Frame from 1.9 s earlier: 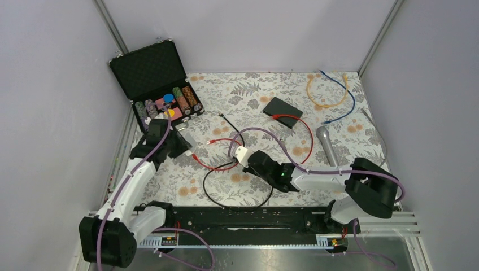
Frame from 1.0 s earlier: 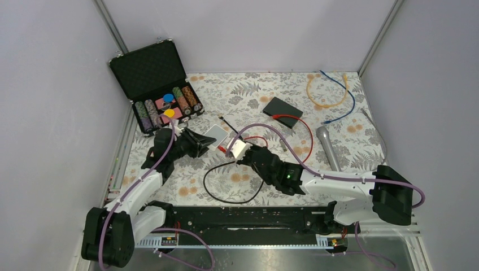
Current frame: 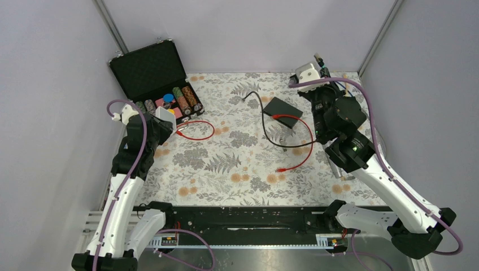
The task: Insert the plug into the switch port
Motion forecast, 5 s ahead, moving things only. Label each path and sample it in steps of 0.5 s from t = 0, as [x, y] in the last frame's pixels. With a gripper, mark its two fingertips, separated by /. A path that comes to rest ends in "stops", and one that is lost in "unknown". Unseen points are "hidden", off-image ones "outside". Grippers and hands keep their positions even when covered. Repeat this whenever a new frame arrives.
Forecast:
white network switch: [166, 121] [167, 129] [168, 137] [169, 139] [167, 141] [167, 141] [167, 141] [168, 141] [172, 141] [179, 137] [181, 133]
black network cable: [278, 129] [265, 140] [252, 150] [243, 165] [244, 169] [244, 168] [244, 165] [244, 165] [244, 164] [247, 160] [250, 157]
short red network cable: [196, 130] [196, 136] [196, 142] [197, 144] [194, 145] [194, 145] [194, 145] [195, 146] [198, 146] [205, 143] [208, 139]
robot's left gripper: [166, 127]/[169, 123] [167, 141]/[170, 137] [169, 144]/[171, 141] [170, 146]/[173, 142] [167, 147]/[170, 144] [167, 148]/[170, 145] [167, 148]/[170, 145] [168, 149]/[171, 146] [172, 147]/[174, 143] [179, 142]/[181, 139] [181, 138]/[183, 135]
robot's right gripper: [321, 69]/[322, 68] [240, 167]/[240, 166] [232, 188]/[234, 181] [226, 179]/[229, 171] [218, 180]/[220, 177] [223, 182]/[227, 178] [219, 173]/[225, 167] [220, 172]/[225, 167] [214, 175]/[220, 169] [219, 168]/[225, 160] [224, 163]/[233, 154]

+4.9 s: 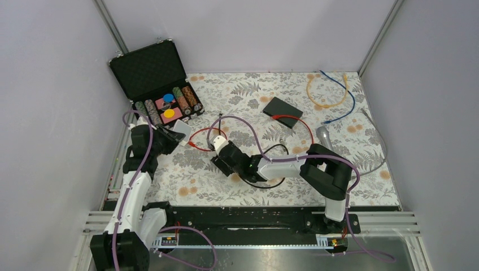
white network switch: [181, 133] [181, 134] [175, 129] [177, 124] [192, 119] [198, 116] [200, 117] [202, 118] stops
black network cable: [250, 157] [251, 154] [247, 154] [248, 155] [254, 154] [251, 147] [248, 150] stops
short red network cable: [208, 139] [207, 140] [203, 139] [206, 137] [225, 130] [235, 125] [238, 132] [240, 136] stops
robot's left gripper: [181, 138]/[183, 135] [181, 140]/[183, 137] [176, 144]/[179, 140] [175, 125]/[178, 123] [193, 125]/[195, 124] [200, 124]/[200, 125] [203, 125]/[202, 125] stops
robot's right gripper: [223, 164]/[232, 154] [228, 159]/[235, 152] [232, 162]/[232, 162] [234, 174]/[234, 174] [237, 163]/[237, 163] [236, 149]/[236, 149] [234, 141]/[234, 141] stops

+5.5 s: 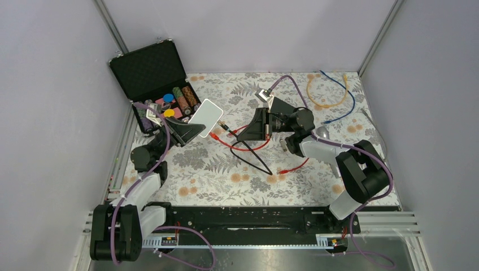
white network switch: [206, 118] [207, 118] [208, 118] [210, 120] [214, 122] [218, 124] [222, 126] [222, 130] [221, 136] [213, 129] [197, 127]
black network cable: [248, 152] [248, 152] [249, 153] [251, 154] [252, 155] [255, 157] [257, 157] [259, 158] [260, 157] [260, 152] [247, 142]
short red network cable: [243, 137] [245, 138] [246, 138] [246, 137] [249, 137] [254, 142] [258, 143] [260, 136] [259, 133] [252, 126] [221, 115]
robot's left gripper: [206, 124]/[205, 124] [205, 125]/[204, 125] [208, 125]/[207, 126] [210, 125]/[209, 126] [215, 132]/[214, 134] [218, 133]/[218, 135] [219, 132]/[220, 134] [222, 140]/[223, 143] [224, 148]/[225, 149] [214, 142]/[217, 142] [198, 139]/[202, 138]
robot's right gripper: [237, 137]/[237, 137] [237, 137]/[237, 137] [238, 139]/[238, 139] [238, 139]/[238, 139] [239, 135]/[239, 135] [244, 140]/[244, 140] [246, 143]/[246, 143] [249, 144]/[249, 144] [250, 143]/[250, 143] [259, 140]/[259, 140] [255, 163]/[255, 163]

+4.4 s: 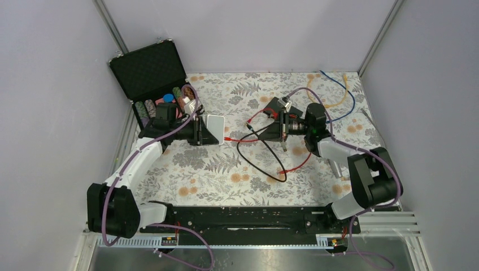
white network switch: [215, 130] [199, 127] [196, 132] [195, 138] [192, 140] [189, 140] [189, 140] [189, 141] [190, 140] [200, 138] [222, 140]
black network cable: [261, 153] [249, 144] [244, 145] [240, 149] [237, 150] [235, 150] [234, 148] [234, 146] [237, 147] [248, 145] [264, 138]
short red network cable: [256, 127] [225, 117] [216, 121] [211, 128] [210, 129] [210, 130] [208, 130] [208, 130] [209, 130] [222, 126] [261, 129]
robot's left gripper: [216, 141]/[218, 141] [200, 138]/[204, 137] [197, 152]/[201, 150] [197, 152]/[201, 150] [195, 150]/[199, 149] [193, 151]/[196, 149] [192, 150]/[195, 148] [192, 152]/[195, 150] [193, 153]/[196, 151] [204, 148]/[207, 147] [225, 150]/[226, 152]
robot's right gripper: [258, 137]/[258, 137] [253, 162]/[253, 162] [260, 169]/[265, 169] [253, 157]/[260, 150] [247, 174]/[249, 159] [227, 178]/[231, 165] [229, 186]/[233, 174] [228, 183]/[231, 176] [233, 180]/[234, 178] [245, 160]/[245, 160] [253, 150]/[253, 150]

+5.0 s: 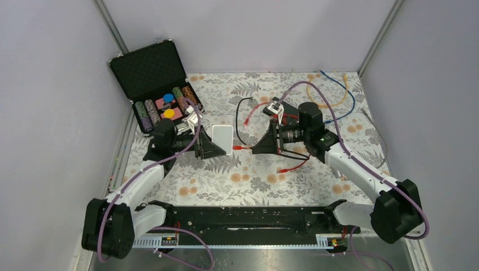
short red network cable: [261, 129] [266, 142] [265, 150] [267, 147] stops
robot's left gripper: [225, 149]/[226, 151] [225, 155]/[225, 158] [226, 158]/[226, 161] [228, 154]/[228, 156] [229, 154]/[229, 155] [229, 155]/[228, 157] [228, 156]/[228, 158] [228, 158]/[228, 160] [227, 155]/[227, 157] stops
robot's right gripper: [253, 150]/[253, 150] [254, 145]/[254, 145] [246, 143]/[246, 143] [246, 145]/[246, 145] [244, 151]/[244, 151] stops

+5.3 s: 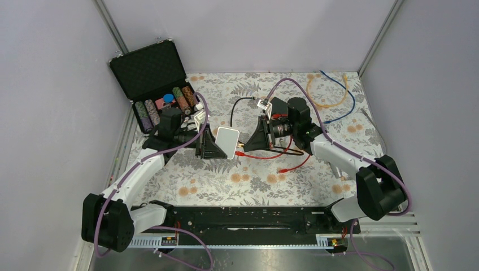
white network switch: [227, 143] [226, 143] [227, 143] [229, 146] [229, 151] [230, 156] [229, 158] [230, 158] [231, 154] [229, 145] [229, 144]
short red network cable: [269, 145] [268, 145] [269, 145] [268, 145] [267, 145] [267, 149] [266, 153] [267, 155] [267, 150] [263, 135] [264, 134]
robot's left gripper: [227, 153]/[227, 155] [227, 153]/[227, 155] [228, 153]/[228, 156] [231, 157]/[231, 159] [232, 163]/[232, 165] [231, 169]/[231, 171] [229, 169]/[229, 171] [228, 172]/[228, 174] [230, 162]/[230, 164] [230, 157]/[231, 159] [231, 155]/[232, 158]
robot's right gripper: [244, 148]/[244, 148] [243, 148]/[243, 148] [243, 147]/[243, 147] [243, 150]/[243, 150] [243, 154]/[243, 154] [243, 160]/[243, 160] [240, 159]/[240, 159] [240, 163]/[240, 163] [242, 154]/[242, 152] [248, 144]/[250, 139] [242, 149]/[243, 144]

